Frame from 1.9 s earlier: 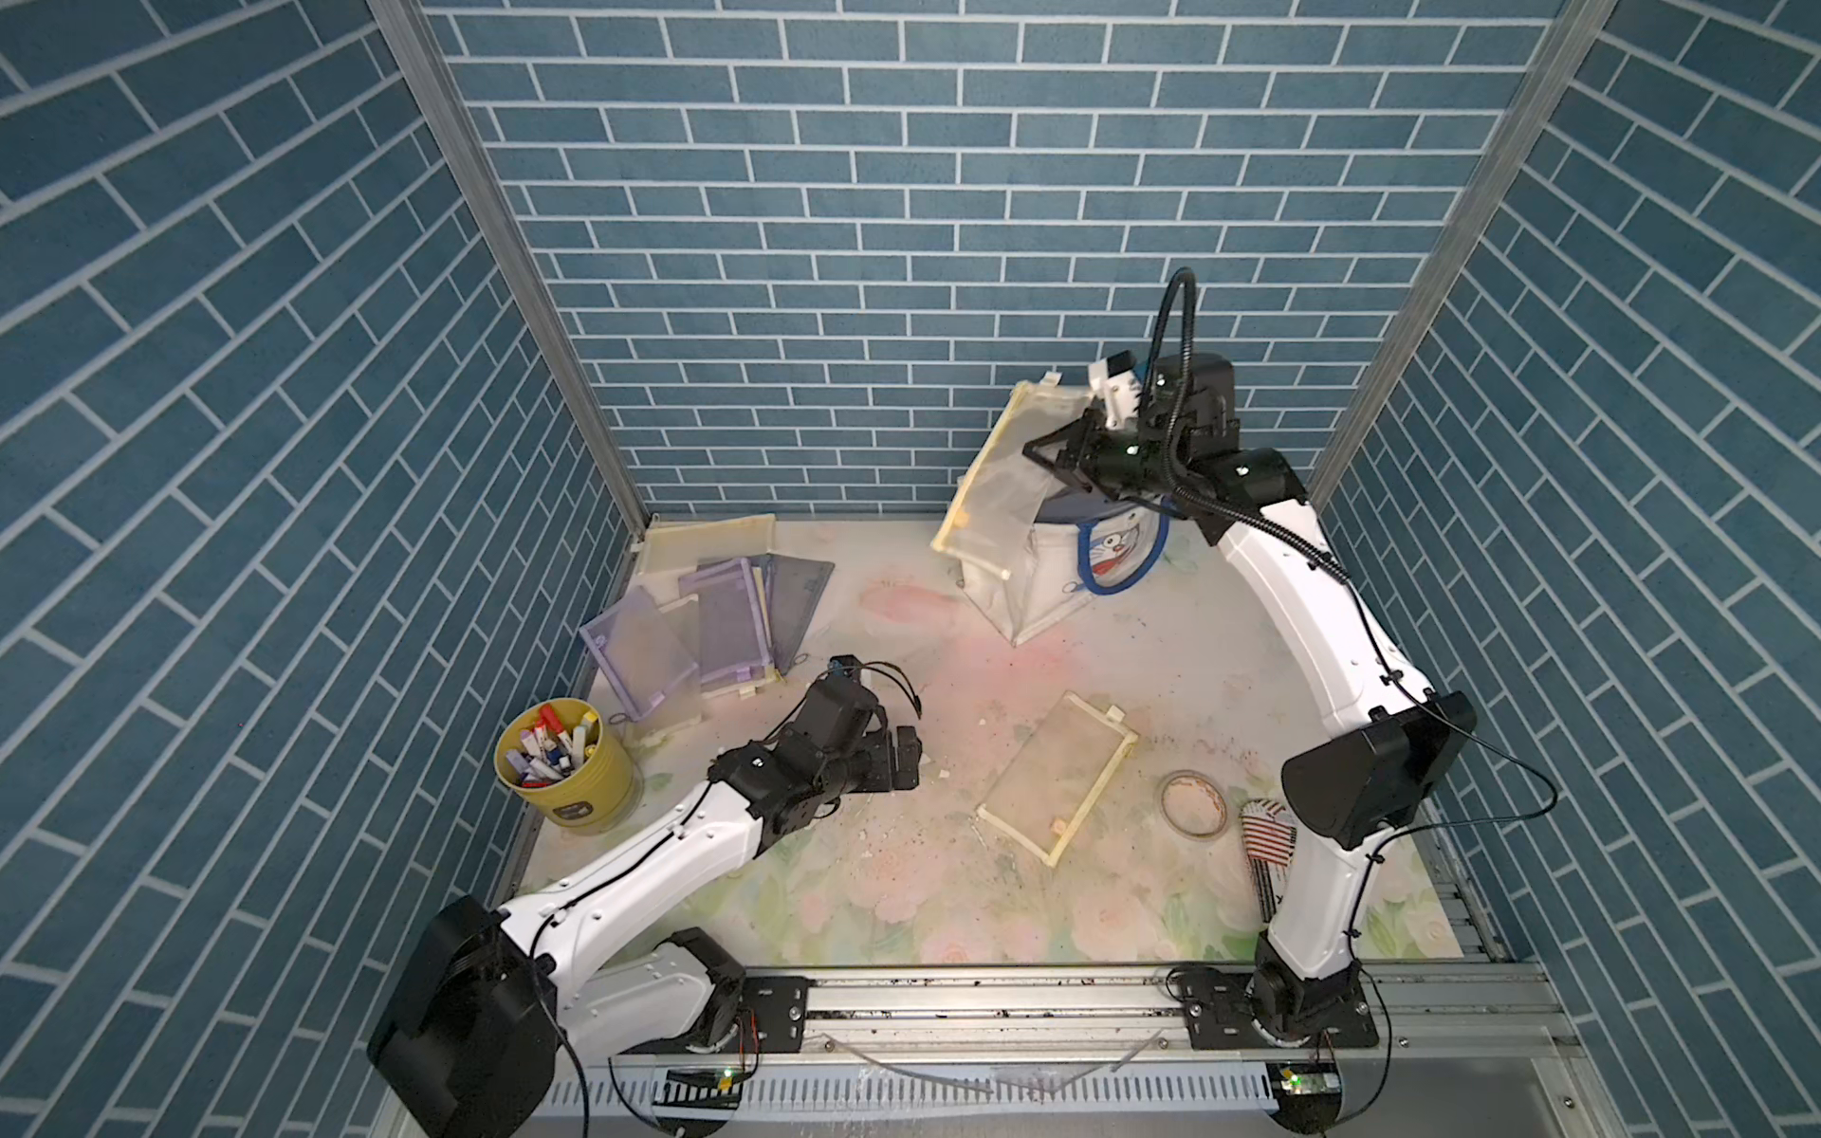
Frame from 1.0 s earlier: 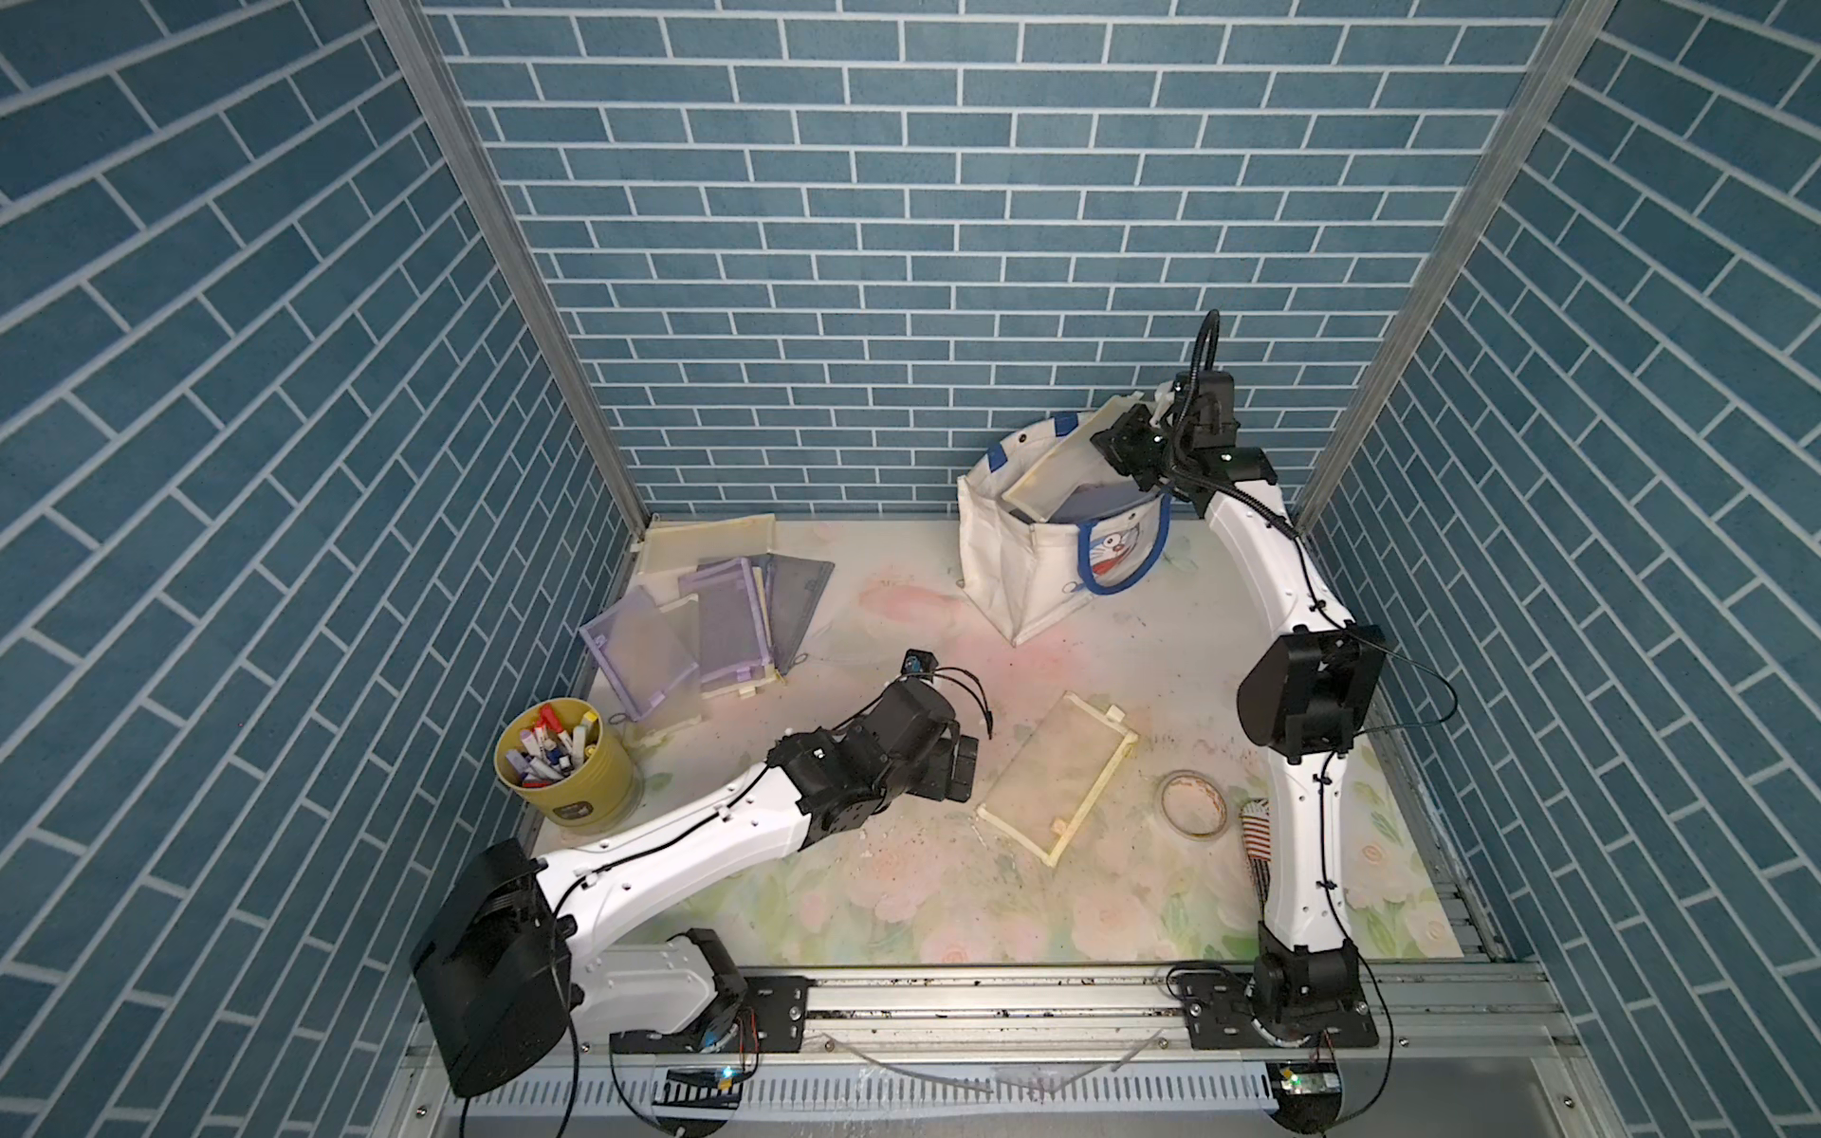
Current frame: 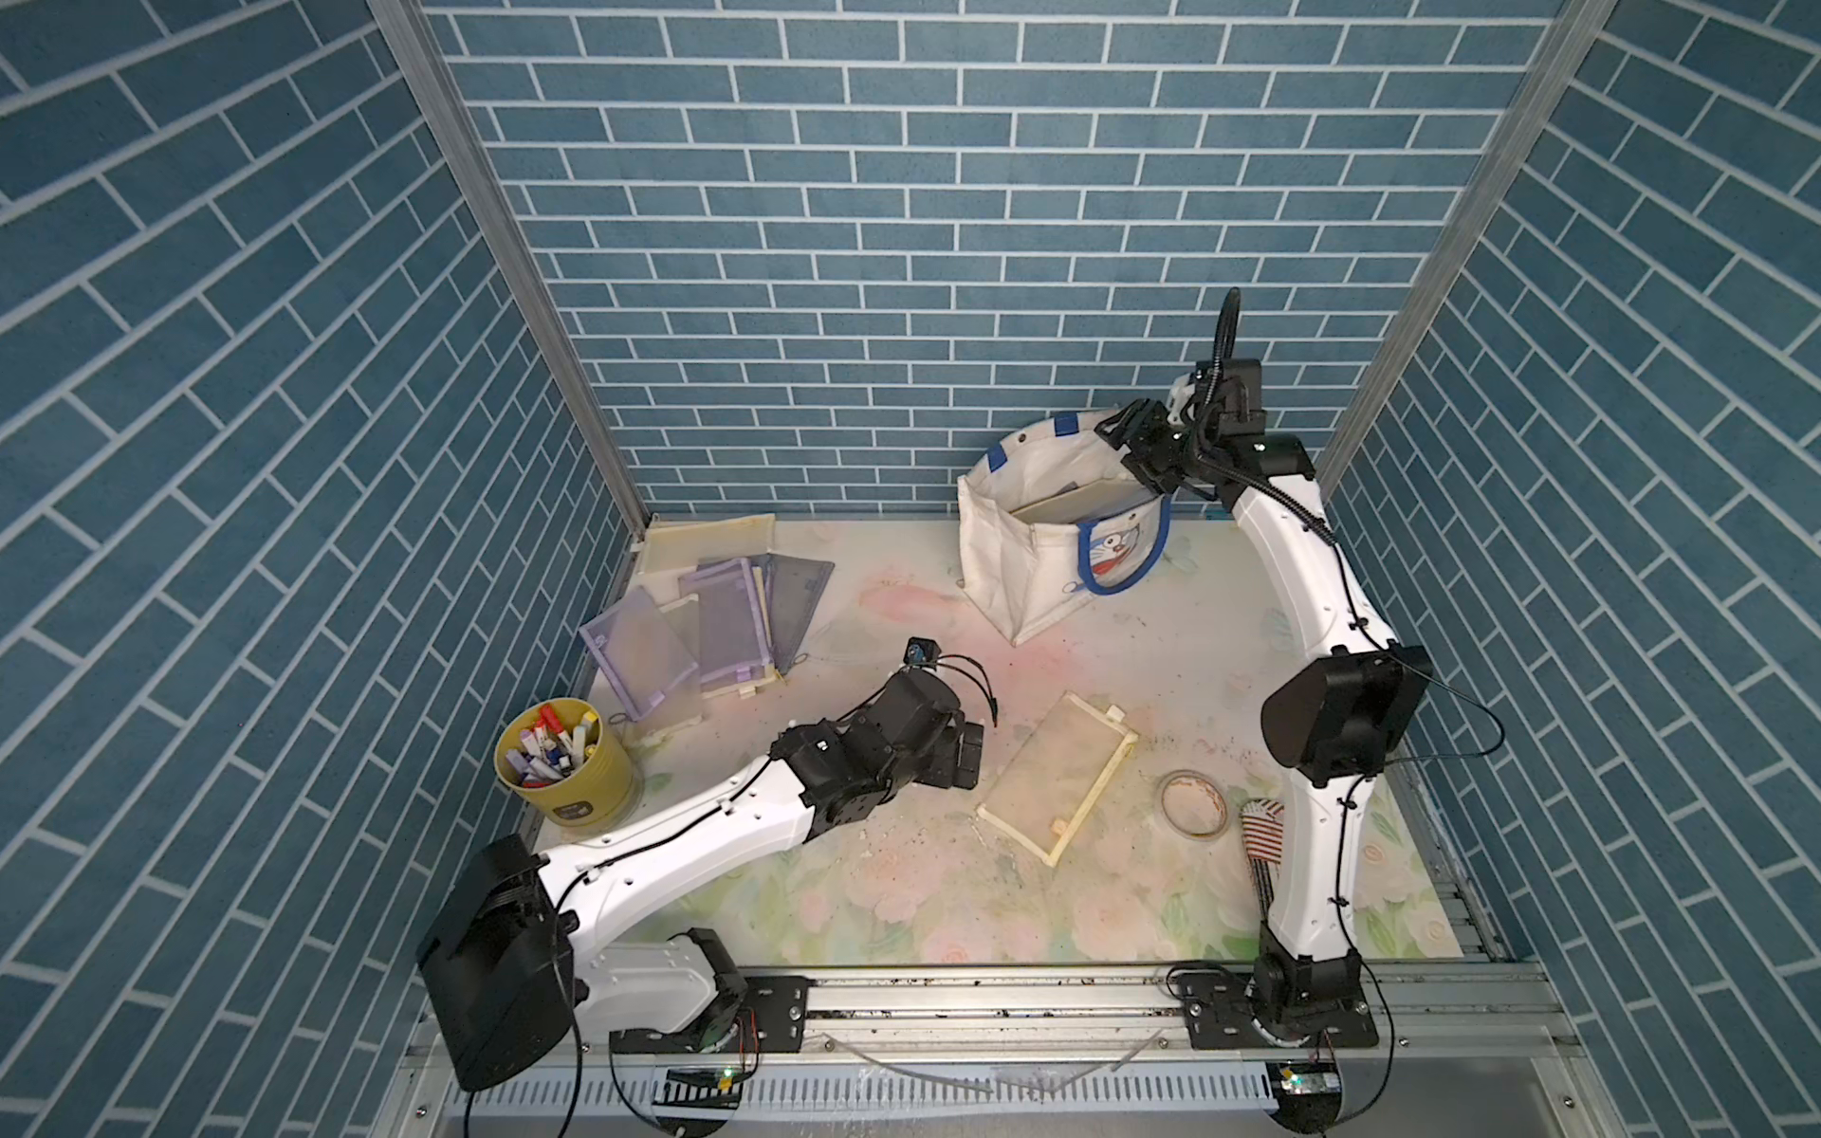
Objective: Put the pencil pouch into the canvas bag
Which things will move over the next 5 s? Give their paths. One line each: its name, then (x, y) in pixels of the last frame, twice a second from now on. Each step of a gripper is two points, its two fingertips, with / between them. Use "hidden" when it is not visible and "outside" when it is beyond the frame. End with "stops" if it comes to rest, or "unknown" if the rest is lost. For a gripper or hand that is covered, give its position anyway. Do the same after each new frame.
yellow-trimmed mesh pouch: (1059, 777) (1059, 777) (1059, 777) (1057, 777) (1051, 778) (1036, 785) (1037, 752) (1053, 692) (1069, 632) (1070, 568) (1066, 503)
left gripper: (982, 728)/(973, 785) (993, 728)/(987, 784) (1019, 715)/(1014, 766) (1033, 711)/(1030, 758) (1043, 732)/(1044, 761) (1038, 748)/(1039, 769) (1029, 737)/(1028, 764) (1028, 714)/(1025, 748) (1027, 690)/(1022, 732) (1001, 682)/(995, 730) (967, 677)/(962, 733)
right gripper: (1098, 427)/(1121, 464) (1118, 580)/(1146, 612) (1114, 749)/(1151, 784) (1094, 744)/(1130, 781) (1079, 735)/(1110, 766) (1072, 740)/(1090, 758) (1072, 707)/(1082, 718) (1075, 648)/(1083, 658) (1078, 589)/(1084, 598) (1077, 527)/(1083, 536) (1076, 464)/(1082, 473)

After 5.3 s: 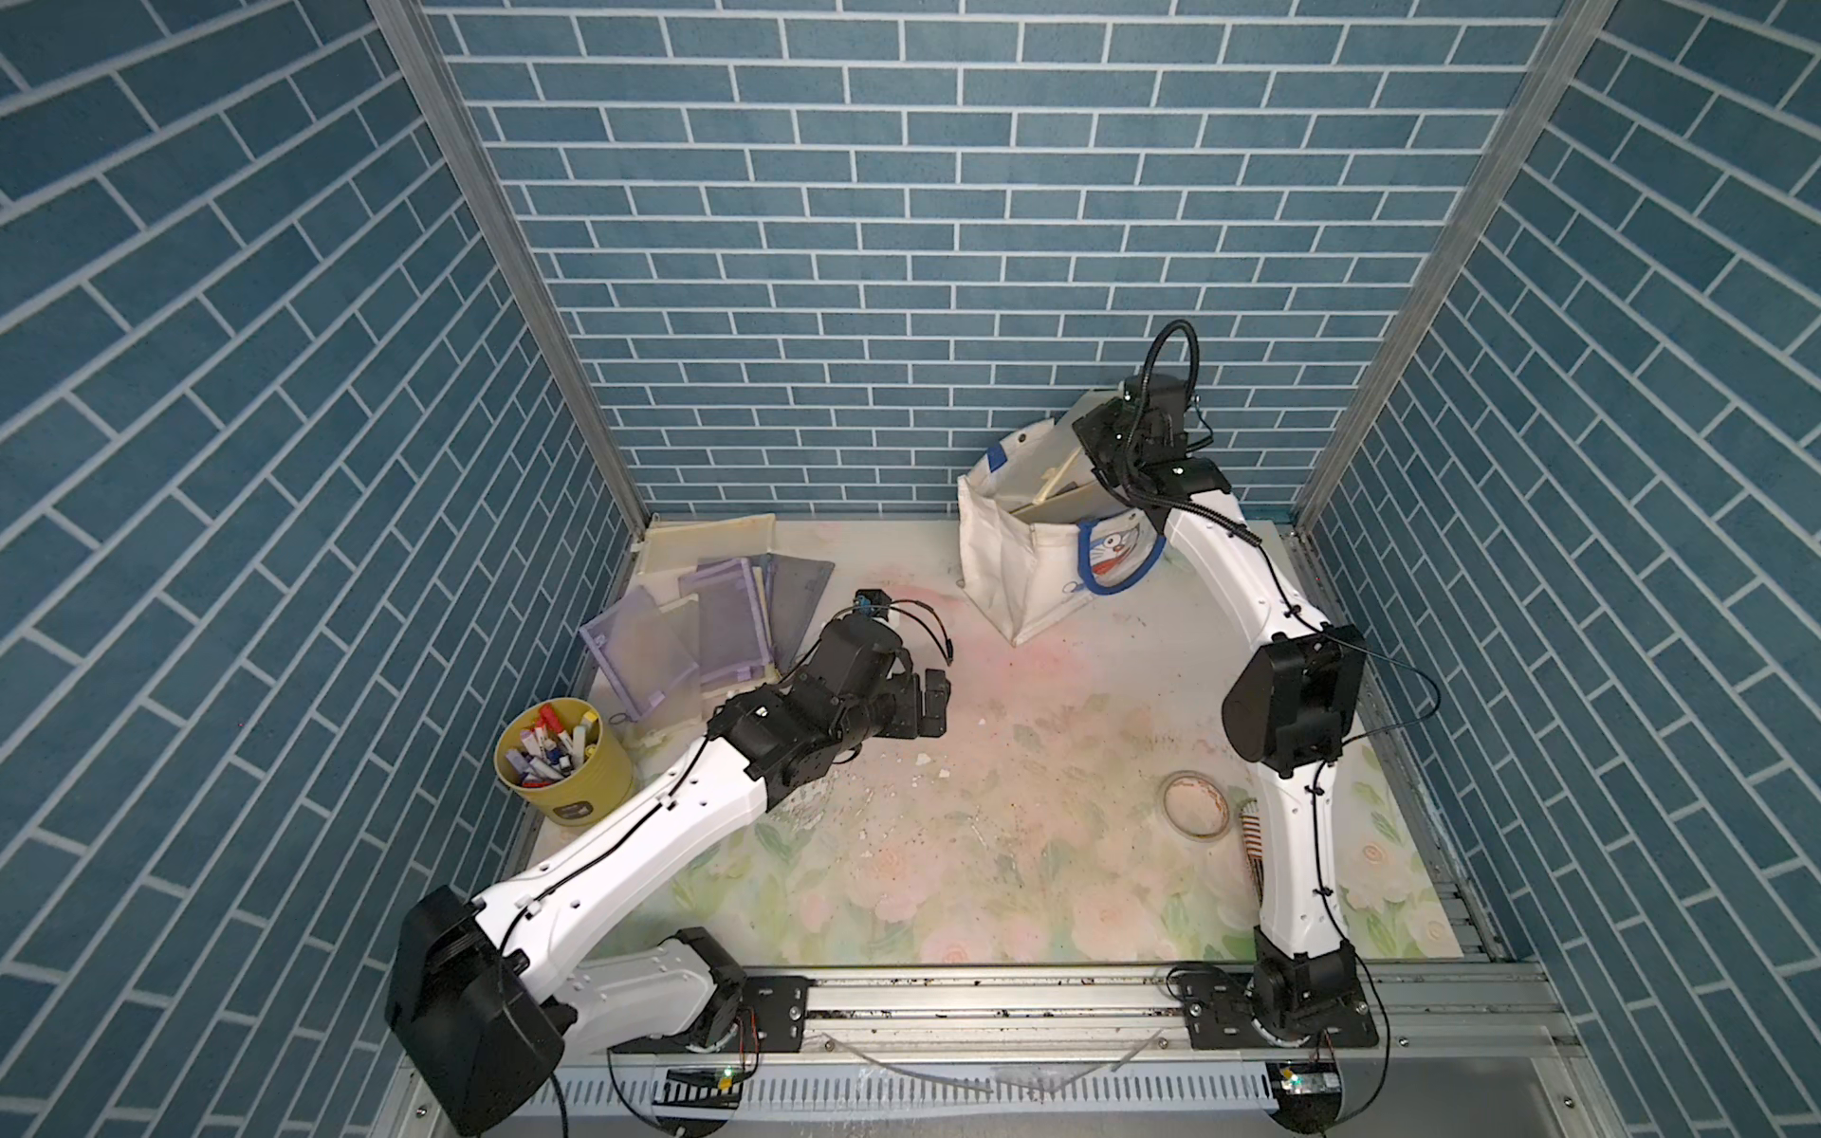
yellow-trimmed mesh pouch: (1064, 464) (1064, 476) (1061, 483) (1065, 498) (1076, 514) stops
purple mesh pouch: (723, 623) (723, 623) (723, 623) (723, 623) (723, 623) (723, 623) (723, 623) (749, 640) (794, 667) (839, 695) (856, 706)
gray mesh pouch: (782, 609) (782, 609) (782, 609) (782, 609) (782, 609) (782, 609) (782, 609) (805, 622) (843, 645) (881, 668) (896, 677)
yellow-trimmed mesh pouch: (728, 632) (728, 632) (728, 632) (728, 632) (728, 632) (728, 632) (728, 632) (756, 648) (801, 676) (847, 703) (865, 714)
blue-gray mesh pouch: (740, 615) (740, 615) (740, 615) (740, 615) (740, 615) (740, 615) (740, 615) (760, 630) (794, 657) (829, 684) (842, 694)
left gripper: (947, 674)/(942, 734) (936, 651)/(935, 708) (930, 639)/(932, 696) (914, 620)/(920, 677) (861, 582)/(863, 629) (782, 548)/(784, 581) (760, 556)/(765, 585) (769, 567)/(775, 596) (774, 563)/(782, 593) (780, 559)/(788, 590) (760, 580)/(767, 611)
right gripper: (1075, 427)/(1081, 435) (1071, 450)/(1076, 459) (1072, 459)/(1077, 467) (1070, 462)/(1085, 485) (1070, 448)/(1094, 481) (1050, 461)/(1066, 492) (1041, 505)/(1061, 538) (1058, 521)/(1083, 554) (1082, 517)/(1106, 552) (1106, 514)/(1129, 550) (1103, 522)/(1130, 558)

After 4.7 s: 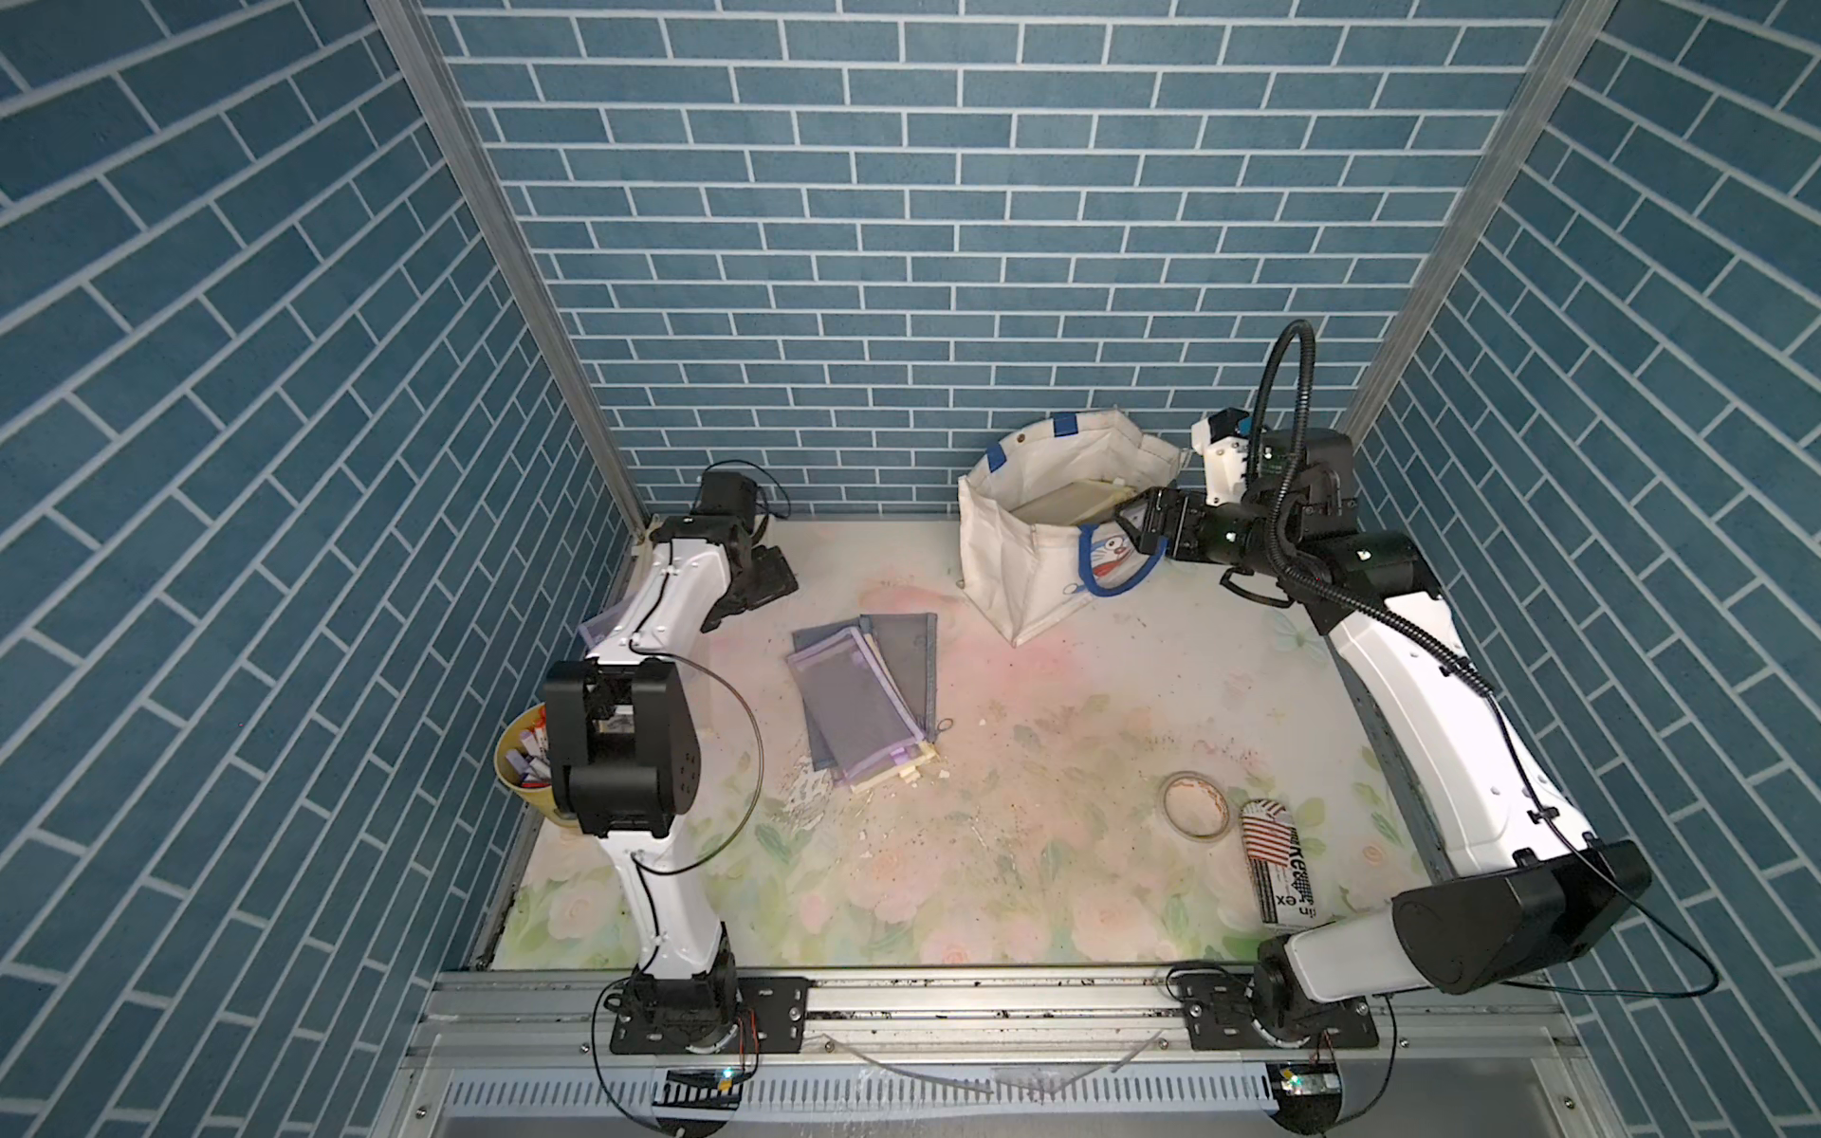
left gripper: (782, 558)/(791, 589) (746, 595)/(751, 626) (754, 626)/(760, 657) (771, 649)/(777, 680) (763, 582)/(748, 617) (759, 529)/(728, 567) (768, 532)/(739, 572) (779, 546)/(750, 588) (786, 552)/(757, 594) (787, 545)/(758, 587) (788, 539)/(759, 579)

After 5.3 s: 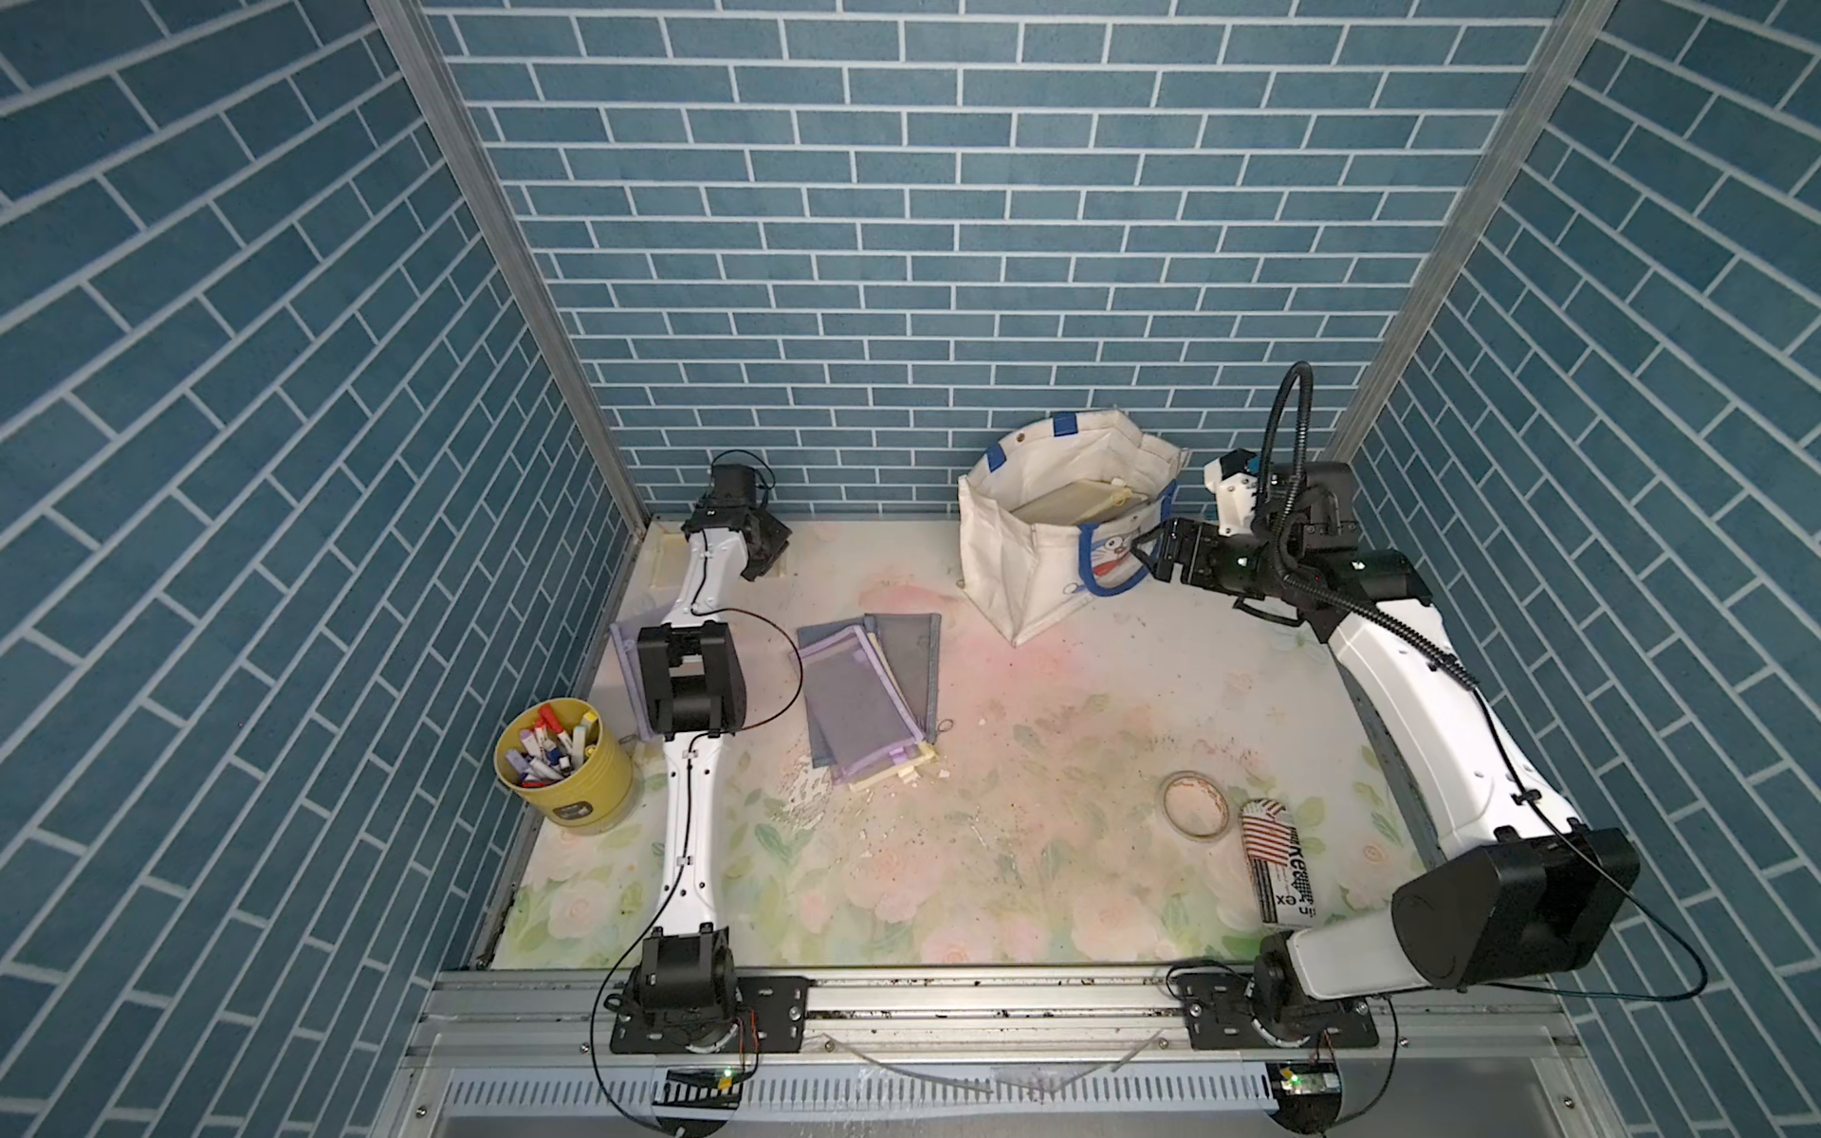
purple mesh pouch: (856, 706) (856, 706) (884, 740) (927, 781) (942, 791) (956, 802) (966, 807) stops
gray mesh pouch: (899, 677) (899, 677) (920, 698) (957, 734) (965, 742) (974, 749) (979, 754) stops
yellow-trimmed mesh pouch: (865, 714) (865, 714) (895, 746) (939, 789) (952, 800) (965, 810) (974, 815) stops
blue-gray mesh pouch: (842, 694) (842, 694) (876, 731) (918, 775) (929, 786) (941, 796) stops
pale yellow mesh pouch: (714, 563) (743, 582) (798, 622) (837, 663) (837, 669) stops
left gripper: (788, 535)/(760, 575) (817, 568)/(791, 608) (847, 636)/(815, 676) (890, 693)/(859, 734) (926, 726)/(902, 769) (961, 760)/(945, 804) (975, 780)/(962, 825) (960, 781)/(943, 823) (945, 784)/(926, 823) (935, 791)/(917, 829) (928, 795)/(910, 832)
right gripper: (1132, 543)/(1158, 578) (1140, 539)/(1163, 573) (1143, 542)/(1168, 576) (1137, 570)/(1167, 605) (1098, 609)/(1138, 640) (1059, 648)/(1110, 674) (1027, 678)/(1082, 699) (1005, 695)/(1055, 712) (984, 714)/(1029, 727) (968, 740)/(1009, 748) (959, 751)/(997, 755)

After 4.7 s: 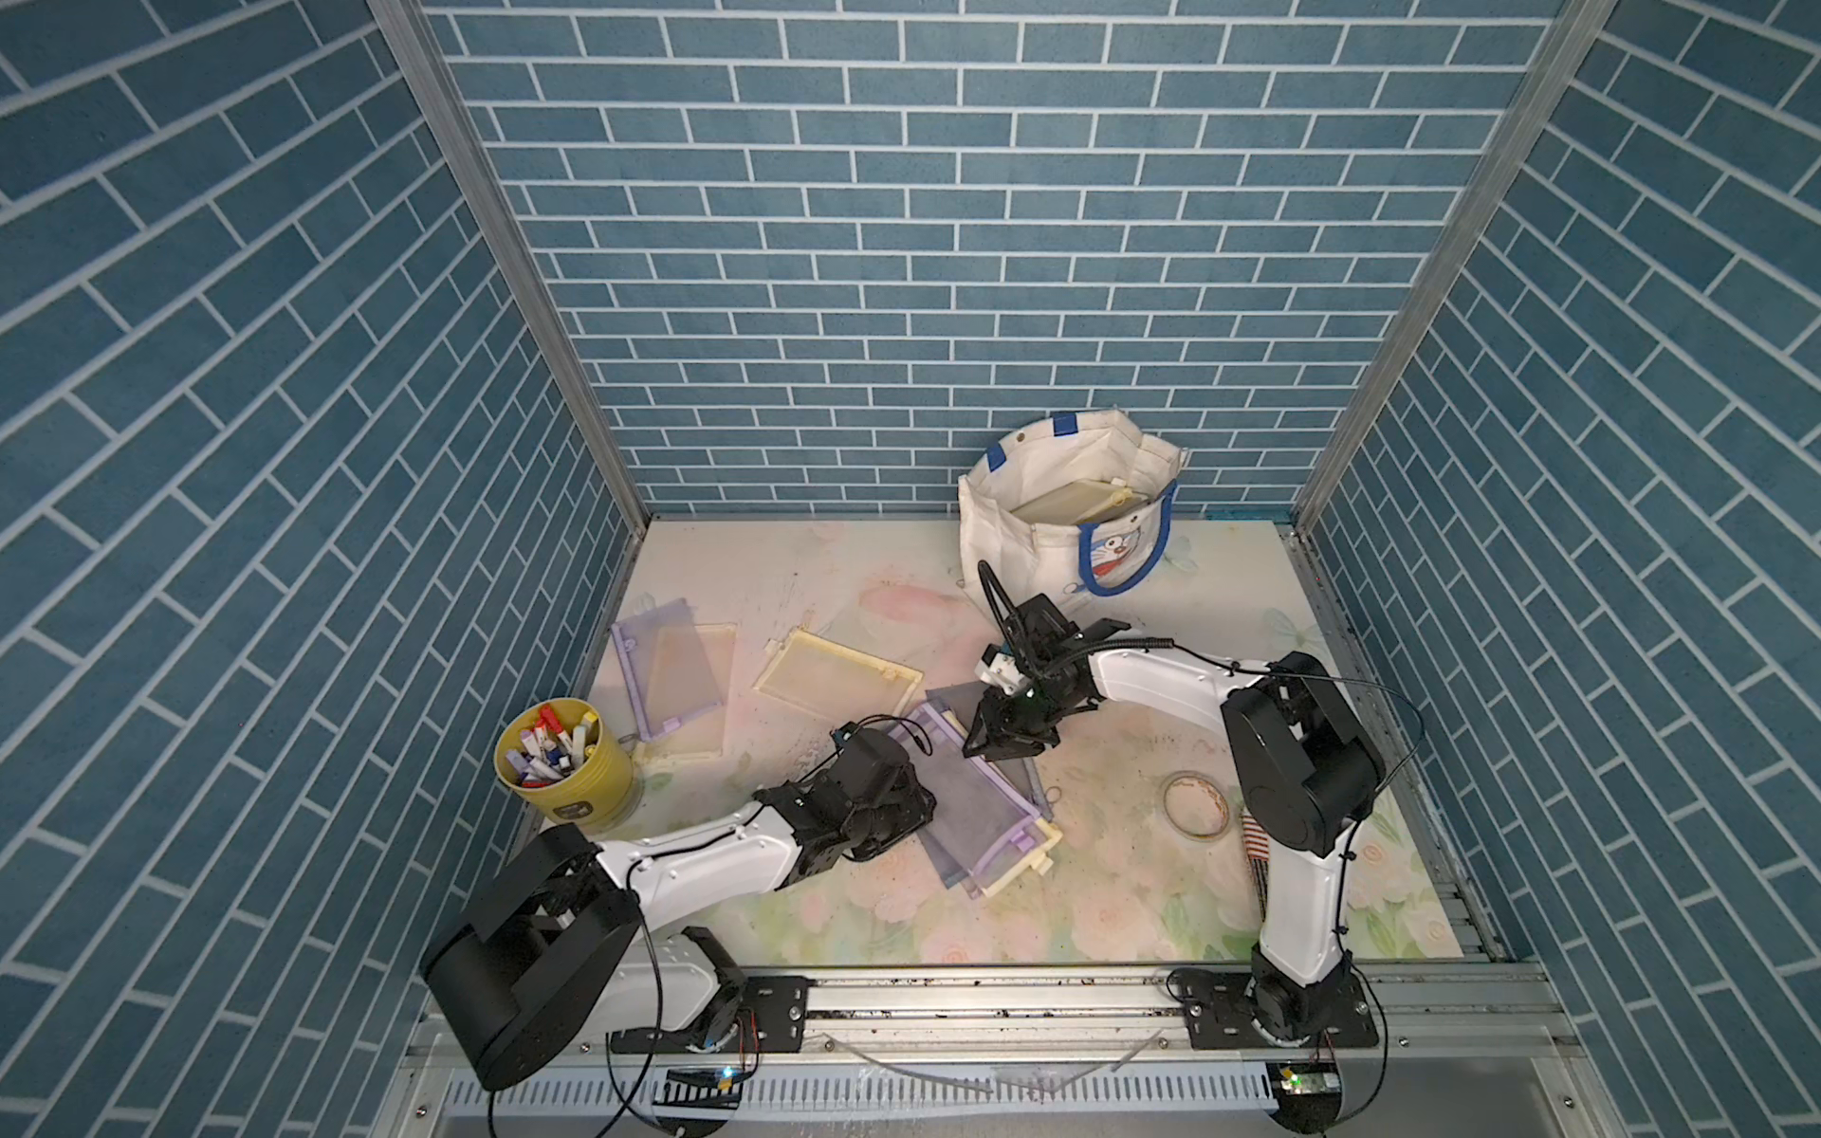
purple mesh pouch: (970, 794) (970, 794) (971, 792) (972, 789) (973, 793) (973, 804) (971, 810) (969, 816) (979, 814) (1007, 799) (1016, 802)
gray mesh pouch: (987, 754) (990, 754) (991, 754) (992, 754) (997, 755) (1004, 758) (1004, 763) (1004, 768) (1017, 768) (1047, 760) (1053, 757)
yellow-trimmed mesh pouch: (982, 808) (982, 806) (984, 804) (986, 803) (990, 803) (996, 806) (996, 811) (996, 816) (1006, 815) (1030, 805) (1039, 808)
blue-gray mesh pouch: (953, 797) (953, 794) (954, 793) (955, 792) (959, 793) (965, 798) (965, 804) (965, 810) (974, 809) (996, 797) (1004, 797)
left gripper: (930, 794)/(913, 831) (926, 796)/(909, 833) (928, 795)/(910, 832) (931, 792)/(914, 829) (941, 792)/(924, 829) (956, 795)/(939, 832) (955, 804)/(939, 839) (954, 812)/(939, 846) (961, 815)/(949, 848) (982, 811)/(973, 842) (993, 814)/(984, 845)
right gripper: (962, 751)/(1002, 757) (957, 751)/(994, 754) (955, 759)/(991, 762) (954, 768)/(989, 771) (957, 766)/(991, 769) (966, 752)/(1000, 755) (976, 756)/(1008, 759) (985, 760)/(1017, 763) (996, 761)/(1026, 764) (1010, 757)/(1039, 762) (1013, 740)/(1041, 745)

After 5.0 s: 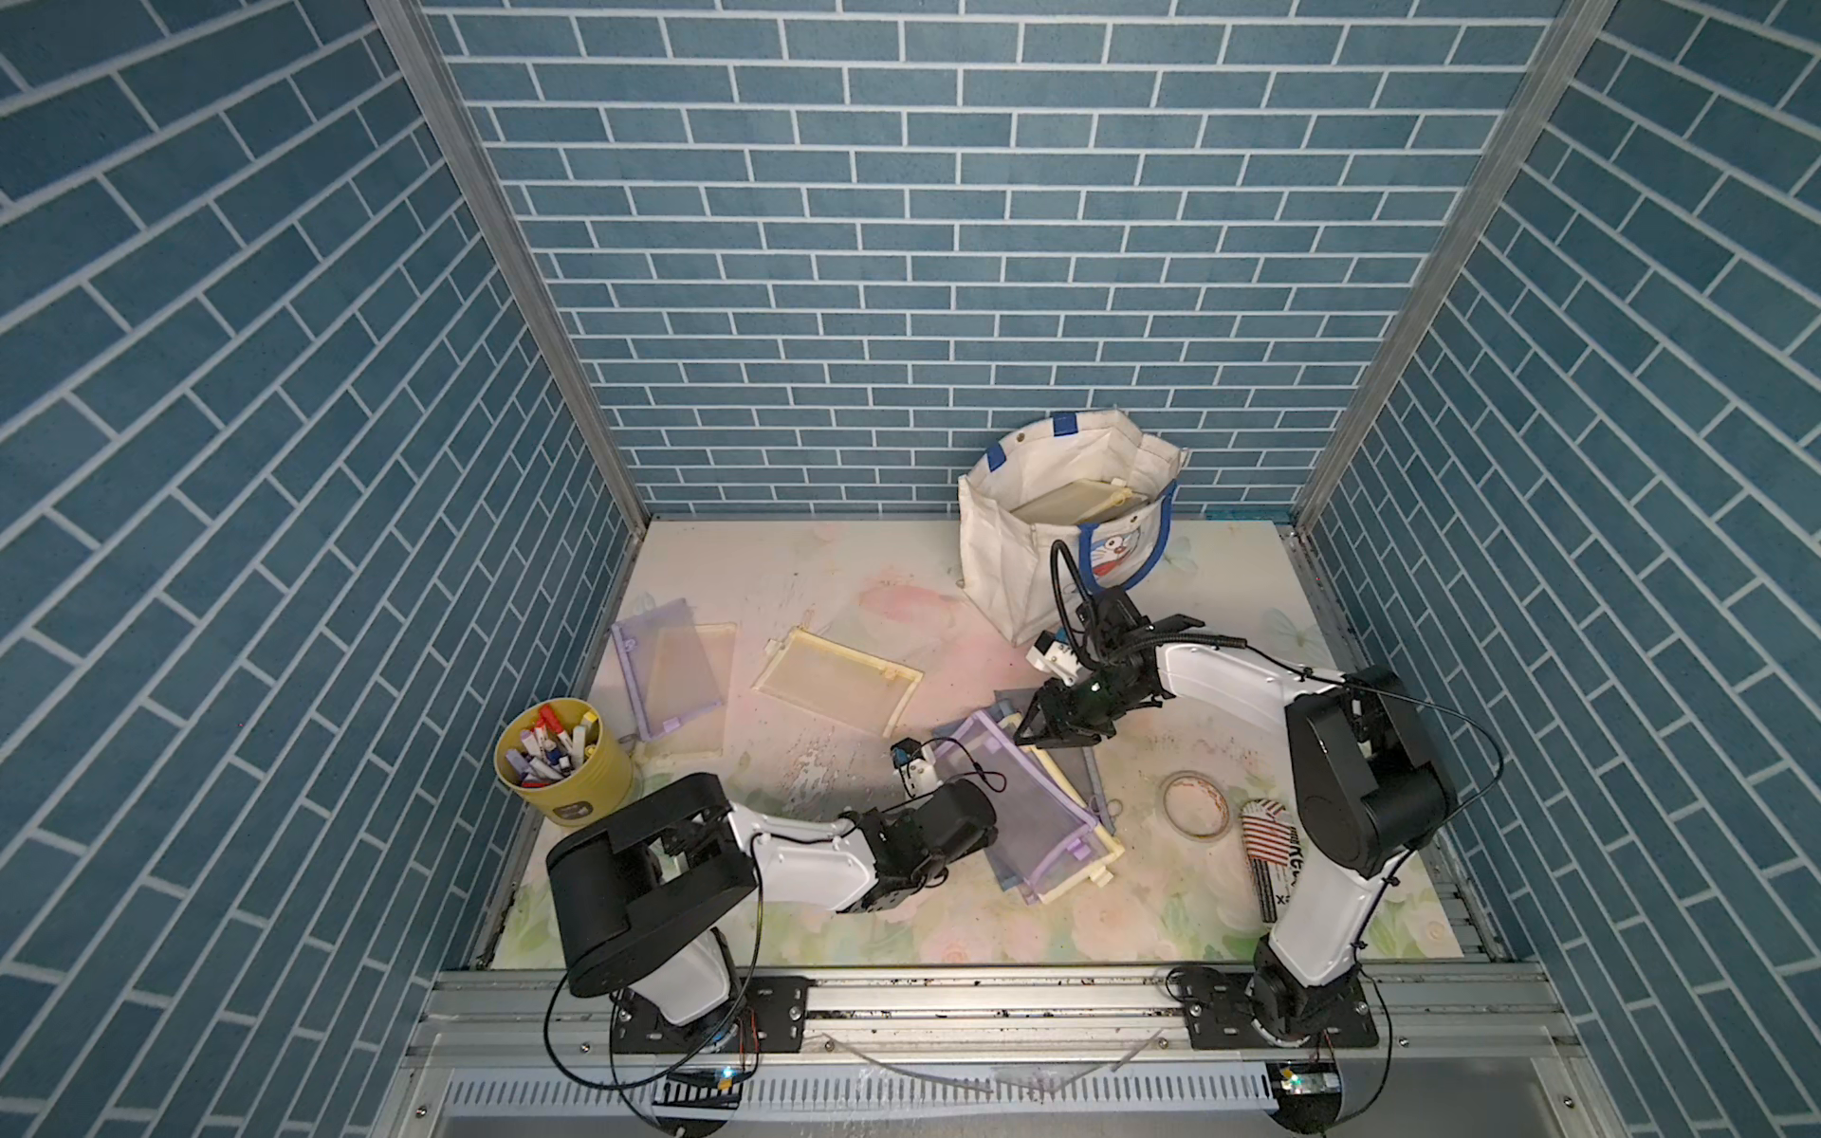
purple mesh pouch: (1016, 802) (1017, 804) (1019, 799) (1021, 765) (1047, 541) (1104, 407) (1096, 455) (1077, 488) (1067, 505) stops
left gripper: (993, 814)/(984, 845) (995, 815)/(986, 848) (998, 810)/(991, 846) (1007, 780)/(1007, 825) (984, 760)/(990, 817) (987, 760)/(993, 819) (959, 748)/(967, 814) (954, 745)/(964, 811) (954, 744)/(965, 810) (987, 765)/(993, 822) (1021, 787)/(1022, 834)
right gripper: (1013, 740)/(1041, 745) (1015, 757)/(1041, 761) (1018, 764)/(1040, 768) (1027, 731)/(1033, 737) (1070, 523)/(1075, 532) (1101, 410)/(1107, 418) (1093, 441)/(1098, 450) (1075, 464)/(1085, 479) (1069, 492)/(1086, 517) (1066, 590)/(1084, 612) (1062, 689)/(1082, 707)

